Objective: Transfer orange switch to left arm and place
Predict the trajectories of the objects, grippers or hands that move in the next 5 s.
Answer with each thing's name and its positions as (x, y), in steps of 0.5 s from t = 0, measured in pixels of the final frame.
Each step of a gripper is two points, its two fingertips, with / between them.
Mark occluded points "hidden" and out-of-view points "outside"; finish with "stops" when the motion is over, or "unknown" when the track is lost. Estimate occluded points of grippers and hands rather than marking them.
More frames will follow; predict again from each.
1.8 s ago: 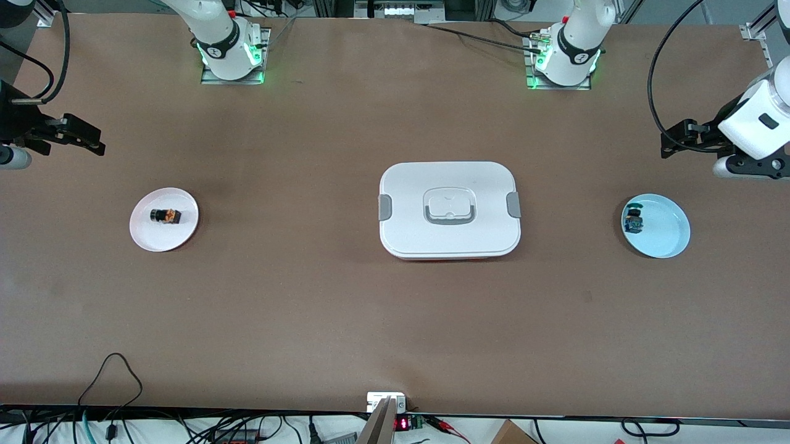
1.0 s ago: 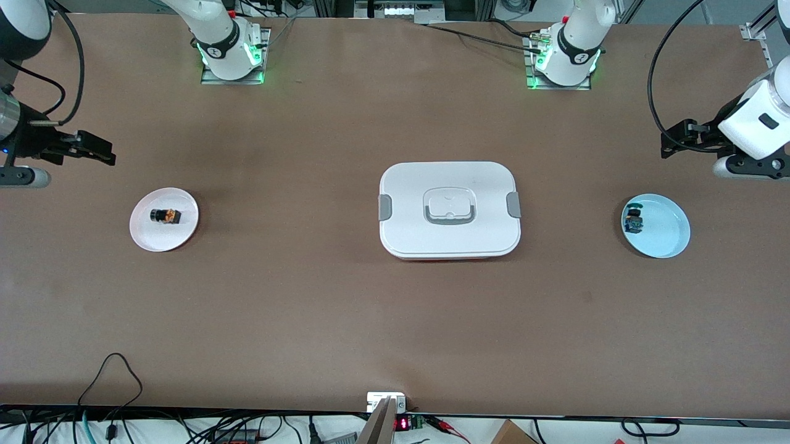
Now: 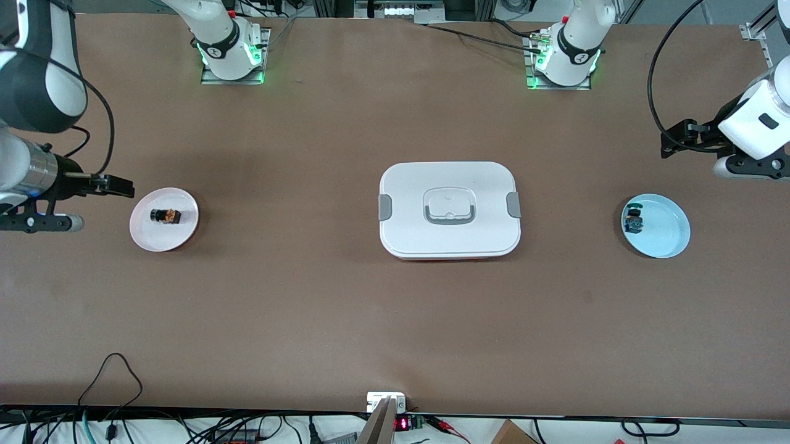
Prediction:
orange and black switch: (165, 216) (165, 216) (165, 216) (165, 216) (165, 216) (165, 216) (165, 216) (165, 216) (163, 214) (158, 210) (185, 199)
robot's right gripper: (86, 193)/(130, 194) (92, 209)/(130, 213) (114, 216)/(149, 219) (127, 216)/(161, 220) (138, 218)/(170, 221) (144, 214)/(176, 217) (150, 212)/(181, 214) (155, 213)/(179, 214) (153, 215)/(177, 215) (136, 213)/(163, 212) (154, 209)/(184, 201)

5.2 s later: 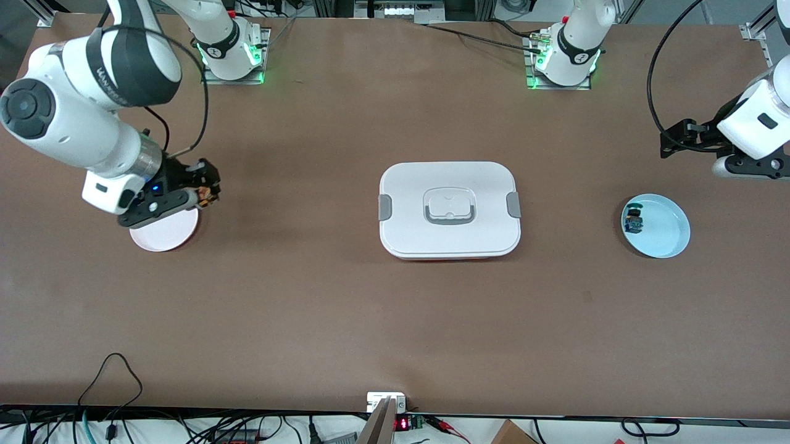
orange and black switch: (204, 194) (279, 148) (336, 127) (385, 133) (428, 127) (452, 123) (456, 121) (458, 121) (457, 123) stops
robot's left gripper: (664, 154)/(715, 156) (663, 154)/(714, 157) (656, 162)/(704, 164) (663, 131)/(681, 139) (626, 114)/(618, 126) (541, 120)/(539, 128) (487, 121)/(493, 128) (464, 115)/(473, 122) (460, 117)/(468, 122) stops
robot's right gripper: (186, 201)/(214, 189) (272, 164)/(291, 137) (335, 148)/(344, 108) (395, 155)/(400, 114) (436, 150)/(441, 109) (460, 144)/(466, 105) (465, 142)/(471, 102) (465, 142)/(472, 102) (464, 146)/(470, 106) stops

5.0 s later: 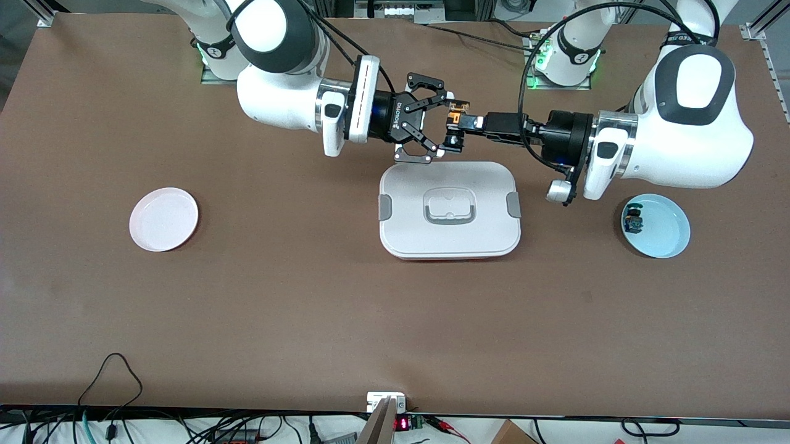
orange and black switch: (456, 127) (457, 127) (476, 134) (547, 149) (599, 154) (648, 161) (667, 186) (663, 202) (665, 209) (668, 214) (670, 220)
robot's left gripper: (461, 121)/(465, 126) (461, 124)/(465, 128) (482, 131)/(485, 135) (554, 149)/(555, 153) (600, 149)/(606, 152) (646, 159)/(658, 161) (662, 184)/(677, 185) (654, 198)/(669, 200) (661, 209)/(675, 211) (660, 213)/(674, 215) (666, 218)/(680, 220)
robot's right gripper: (462, 148)/(468, 108) (459, 152)/(468, 98) (458, 153)/(467, 100) (449, 160)/(459, 107) (415, 169)/(428, 118) (385, 178)/(392, 127) (342, 175)/(340, 127) (282, 178)/(278, 133) (246, 181)/(251, 147) (205, 176)/(228, 159) (136, 176)/(177, 168)

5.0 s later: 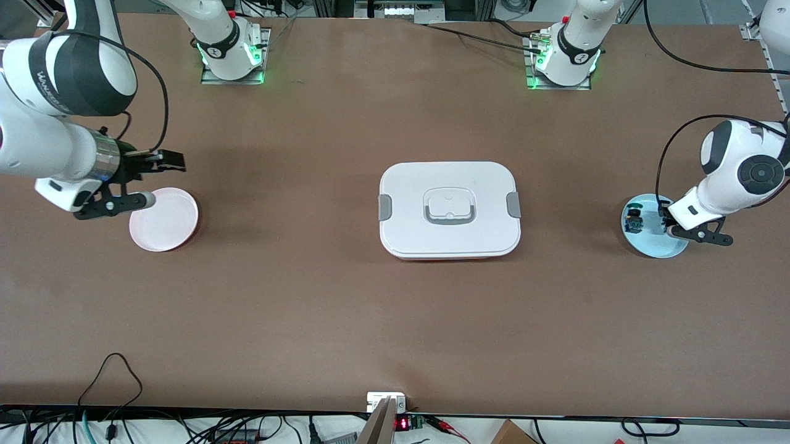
robot's left gripper: (666, 217)/(679, 220) (665, 221)/(679, 224) (665, 221)/(693, 226) (681, 224)/(722, 229) (682, 215)/(726, 222) (664, 211)/(709, 219) (660, 180)/(707, 185) (685, 169)/(734, 173) (674, 160)/(720, 160) (678, 168)/(724, 167) (677, 173)/(723, 171)
robot's right gripper: (143, 176)/(182, 167) (63, 176)/(115, 174) (56, 174)/(103, 176) (61, 163)/(107, 165) (57, 161)/(104, 162) (41, 161)/(91, 163) stops

